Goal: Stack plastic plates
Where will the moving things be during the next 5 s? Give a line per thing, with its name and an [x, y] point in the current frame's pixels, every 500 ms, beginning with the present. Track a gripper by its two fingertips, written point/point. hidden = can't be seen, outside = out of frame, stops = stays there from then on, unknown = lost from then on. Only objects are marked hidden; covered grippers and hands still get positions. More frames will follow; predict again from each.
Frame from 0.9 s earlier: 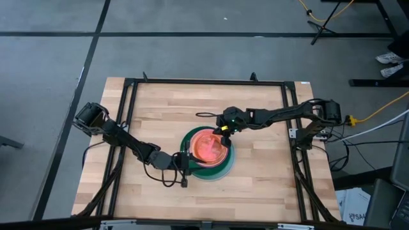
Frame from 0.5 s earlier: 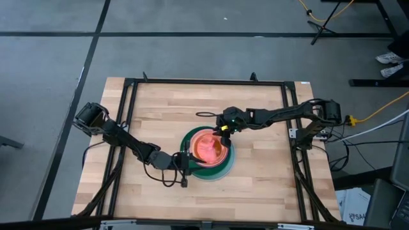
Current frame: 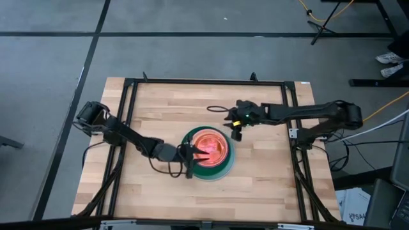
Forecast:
robot's left gripper: [209, 155]/[209, 159] [207, 139]/[207, 143] [193, 127]/[194, 131] [179, 122]/[180, 126] [171, 123]/[171, 126] [165, 122]/[165, 125] stops
robot's right gripper: [223, 125]/[223, 121] [233, 121]/[234, 117] [241, 118]/[242, 113] [239, 119]/[240, 114] [247, 120]/[247, 120] [253, 123]/[253, 122] [255, 123]/[256, 122] stops

